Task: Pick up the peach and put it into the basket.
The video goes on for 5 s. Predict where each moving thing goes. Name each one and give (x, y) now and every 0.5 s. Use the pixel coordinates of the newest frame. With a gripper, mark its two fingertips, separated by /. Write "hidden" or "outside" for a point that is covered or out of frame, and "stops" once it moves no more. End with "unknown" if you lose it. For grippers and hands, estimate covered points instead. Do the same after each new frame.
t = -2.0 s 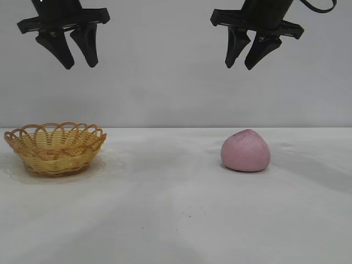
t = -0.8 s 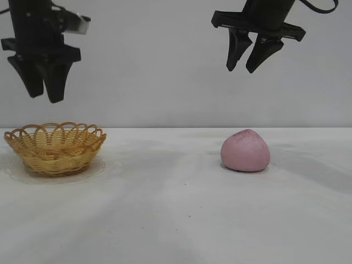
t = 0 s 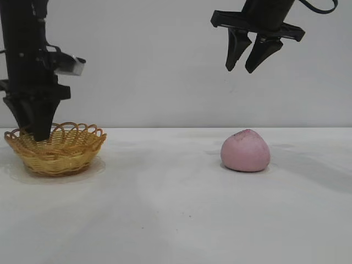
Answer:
yellow wicker basket: (56, 150) (109, 144) (131, 132) (149, 134) (150, 150) stops
left gripper: (30, 133)/(42, 140) (60, 137)/(69, 133) (74, 139)/(80, 126) (91, 142)/(100, 128) (77, 145)/(100, 131) (52, 136)/(77, 127) outside outside outside outside outside
right gripper: (229, 71)/(249, 73) (228, 71)/(249, 73) (228, 71)/(248, 73) (228, 71)/(248, 73) (228, 72)/(248, 74) (228, 72)/(248, 74) (228, 73)/(248, 75) (229, 74)/(249, 76) (229, 74)/(249, 77) (229, 76)/(250, 79) (237, 105)/(258, 108)

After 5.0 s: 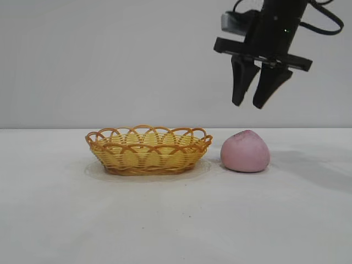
pink peach: (245, 151) (245, 150) (244, 114) (169, 105) (158, 135) (161, 141) stops
right gripper: (237, 105)/(258, 108) (242, 128)/(264, 133) (238, 104)/(250, 99) (166, 86)/(180, 85) (140, 95)/(166, 102) (218, 68)/(245, 73) (307, 97)/(334, 99) outside outside outside outside

